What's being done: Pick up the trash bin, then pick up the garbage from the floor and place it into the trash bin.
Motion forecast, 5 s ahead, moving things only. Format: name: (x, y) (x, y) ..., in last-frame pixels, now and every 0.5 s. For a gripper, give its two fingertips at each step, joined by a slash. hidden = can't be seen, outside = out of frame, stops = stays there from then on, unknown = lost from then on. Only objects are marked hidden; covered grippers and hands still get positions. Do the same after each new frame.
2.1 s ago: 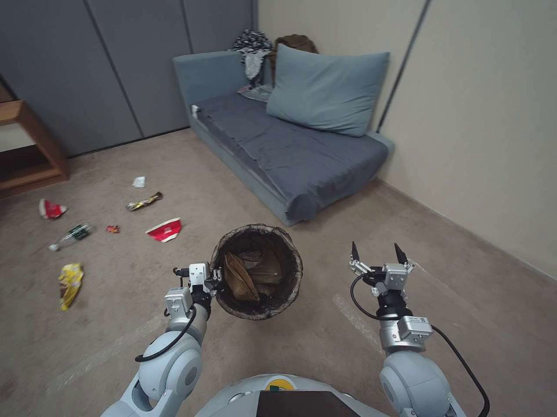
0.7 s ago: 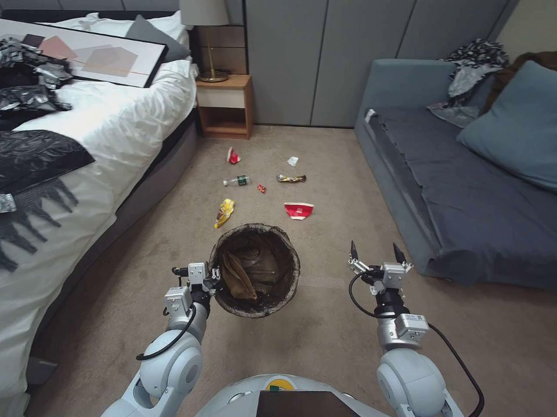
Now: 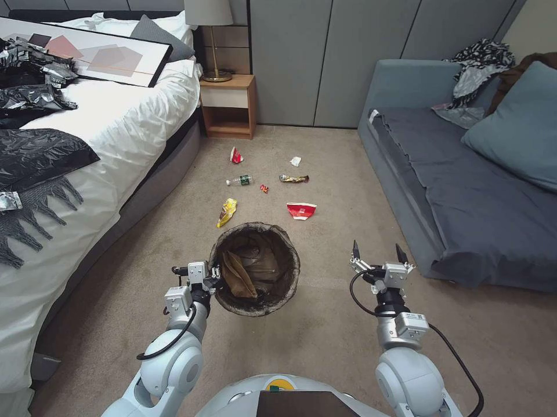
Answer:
flattened red paper bowl: (301, 210) (301, 210) (303, 220) (308, 252) (314, 291) (319, 331) stops
brown and gold snack wrapper: (294, 178) (294, 178) (294, 185) (297, 206) (301, 231) (305, 256) stops
robot's right gripper: (396, 244)/(356, 241) (398, 245)/(358, 241) (399, 244)/(359, 240) (399, 244)/(359, 239) (399, 244)/(358, 239) (400, 242)/(359, 238) (400, 245)/(360, 240) (392, 241)/(356, 245) (377, 237)/(350, 254) (356, 251)/(338, 277) (337, 270)/(323, 298)

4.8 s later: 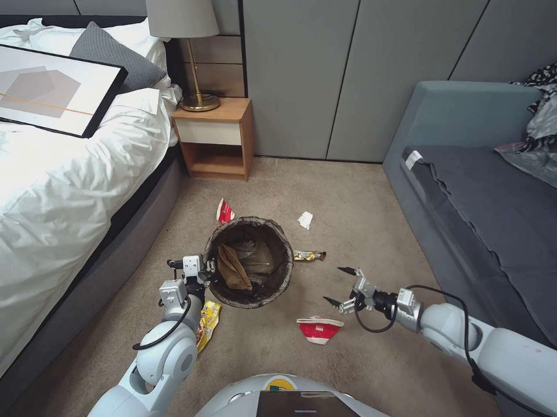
flattened red paper bowl: (319, 330) (319, 330) (319, 330) (319, 330) (319, 330) (320, 330) (318, 331) (315, 328) (322, 295) (341, 227) (360, 160)
robot's right gripper: (347, 262)/(332, 290) (331, 278)/(320, 307) (326, 293)/(315, 321) (323, 300)/(312, 328) (320, 304)/(310, 332) (320, 306)/(309, 333) (313, 315)/(307, 329) (307, 321)/(307, 321) (310, 305)/(310, 305) (339, 223)/(339, 223) (373, 149)/(373, 149)

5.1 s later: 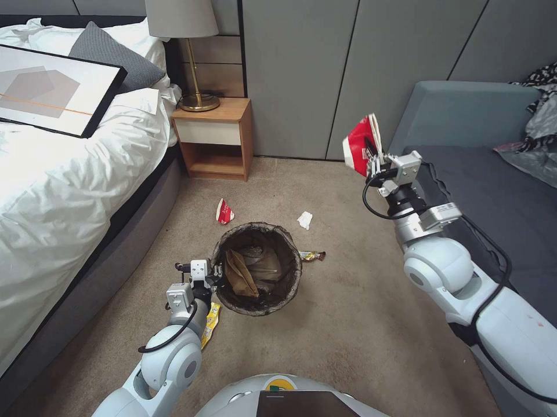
flattened red paper bowl: (363, 147) (315, 159) (266, 218) (252, 242) (252, 252) (257, 273) (259, 280) (257, 280) (254, 278) stops
robot's right gripper: (372, 140)/(372, 140) (357, 128)/(357, 129) (284, 191)/(284, 191) (248, 238)/(248, 239) (249, 247)/(249, 247) (257, 239)/(244, 253) (275, 212)/(245, 239) (366, 168)/(326, 179) (415, 198)/(371, 199) (405, 219)/(363, 220) (400, 220)/(359, 221)

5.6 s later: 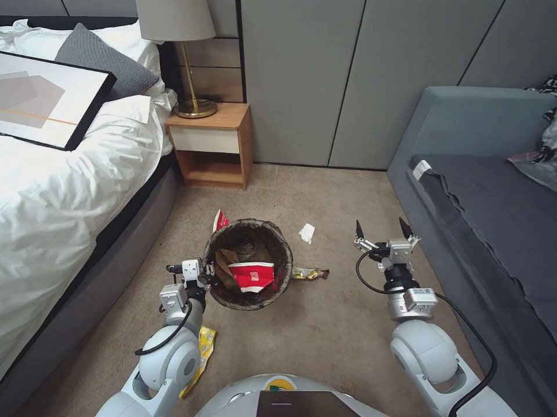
brown and gold snack wrapper: (307, 273) (309, 290) (310, 297) stops
robot's right gripper: (400, 218)/(359, 220) (400, 217)/(358, 219) (399, 215)/(358, 217) (392, 211)/(353, 216) (367, 223)/(336, 234) (349, 230)/(325, 248) (323, 249)/(307, 271) (319, 263)/(305, 286) (312, 273)/(299, 297) (312, 284)/(300, 307) (318, 290)/(305, 313)

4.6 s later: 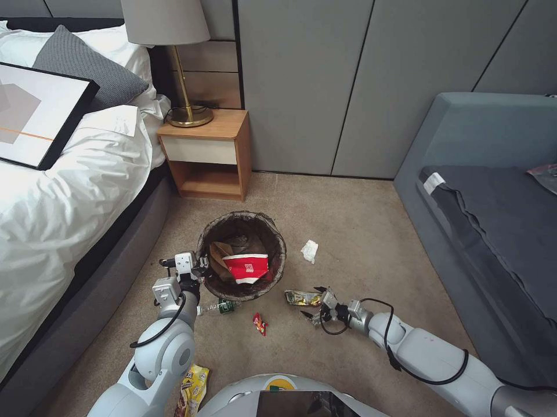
round trash bin with dark liner: (242, 256) (241, 256) (241, 256) (239, 255) (238, 254) (239, 254) (240, 254) (243, 256) (248, 260) (256, 267) (260, 272)
flattened red paper bowl: (245, 268) (245, 268) (245, 267) (244, 267) (244, 266) (243, 265) (245, 265) (247, 267) (251, 272) (258, 280) (263, 285)
brown and gold snack wrapper: (310, 298) (310, 298) (310, 298) (310, 298) (309, 296) (307, 289) (309, 282) (318, 257) (327, 218) (316, 169) (302, 155)
robot's left gripper: (206, 246)/(207, 246) (205, 247)/(207, 246) (205, 246)/(207, 246) (203, 246)/(205, 246) (203, 245)/(205, 245) (203, 244)/(204, 244) (204, 244)/(205, 244) (206, 245)/(207, 245) (210, 248)/(212, 248) (213, 250)/(214, 250) (225, 259)/(227, 258)
robot's right gripper: (313, 287)/(301, 311) (319, 290)/(307, 312) (323, 288)/(310, 309) (320, 284)/(308, 305) (319, 284)/(307, 304) (312, 286)/(306, 297) (309, 288)/(309, 288) (313, 274)/(312, 274) (328, 230)/(328, 230) (336, 204)/(336, 205) (313, 152)/(312, 152)

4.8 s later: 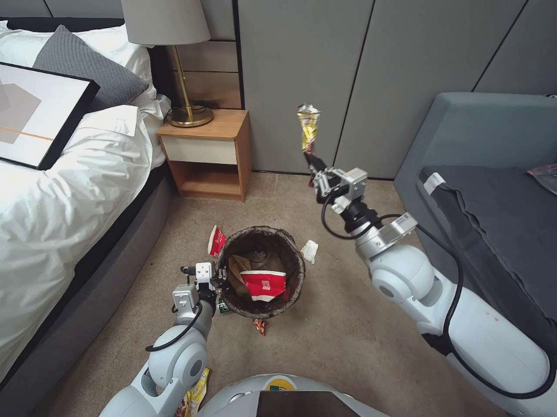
brown and gold snack wrapper: (310, 139) (290, 179) (270, 219) (258, 248) (258, 261) (259, 272) (258, 271) (255, 269) (252, 267) stops
robot's right gripper: (338, 154)/(338, 154) (273, 186)/(273, 186) (257, 239)/(257, 239) (260, 258)/(259, 258) (264, 251)/(253, 264) (274, 241)/(249, 271) (350, 171)/(312, 186) (413, 201)/(371, 203) (401, 228)/(361, 229) stops

